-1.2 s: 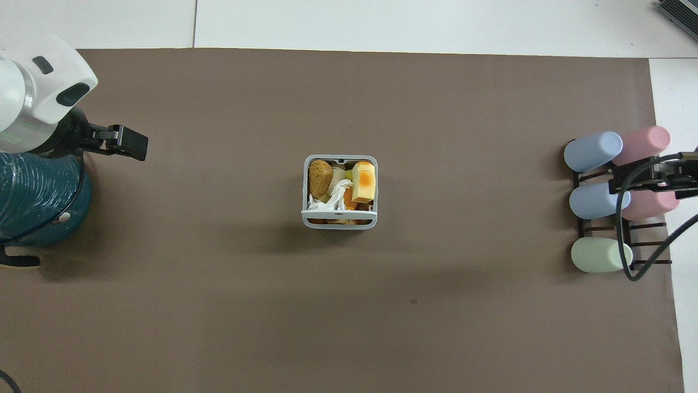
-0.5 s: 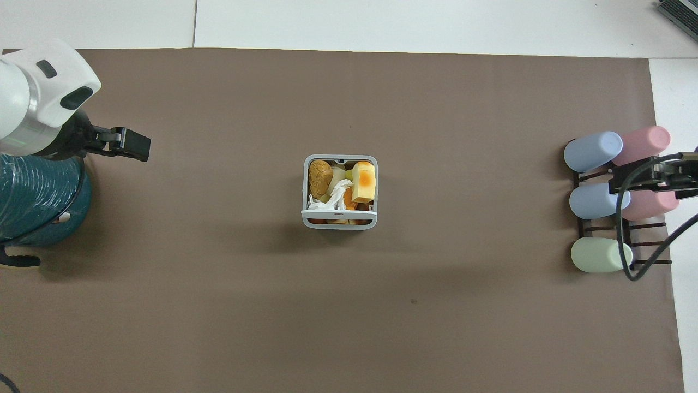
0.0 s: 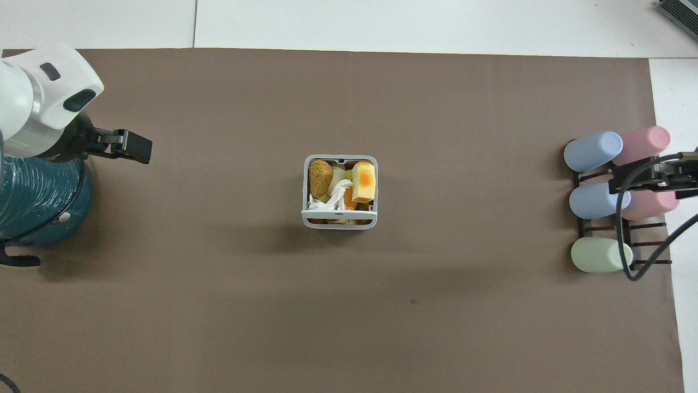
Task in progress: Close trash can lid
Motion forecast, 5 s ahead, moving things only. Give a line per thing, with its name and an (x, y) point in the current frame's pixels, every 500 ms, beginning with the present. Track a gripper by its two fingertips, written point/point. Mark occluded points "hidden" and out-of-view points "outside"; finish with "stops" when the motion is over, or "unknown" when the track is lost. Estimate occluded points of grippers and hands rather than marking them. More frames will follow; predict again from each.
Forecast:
white trash can lid: (340, 216) (340, 216) (340, 216) (340, 216) (340, 216) (340, 214) (340, 203) (340, 195) stops
left gripper: (150, 150)/(149, 156) (164, 160)/(162, 166) (219, 185)/(218, 190) (283, 212)/(283, 216) (326, 219)/(326, 224) (349, 214)/(350, 218) (354, 193)/(356, 197) (349, 174)/(352, 178) (353, 166)/(355, 171) (355, 164)/(357, 169) (356, 161)/(358, 165)

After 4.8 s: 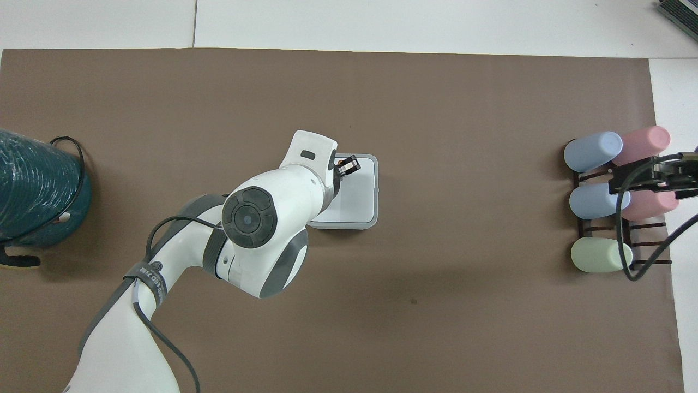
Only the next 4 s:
left gripper: (356, 164)/(358, 168) (355, 156)/(357, 160) (312, 135)/(313, 141) (238, 141)/(239, 147) (150, 163)/(148, 169) (103, 179)/(102, 185) (83, 183)/(82, 189) (115, 181)/(114, 187) (118, 169)/(117, 176)

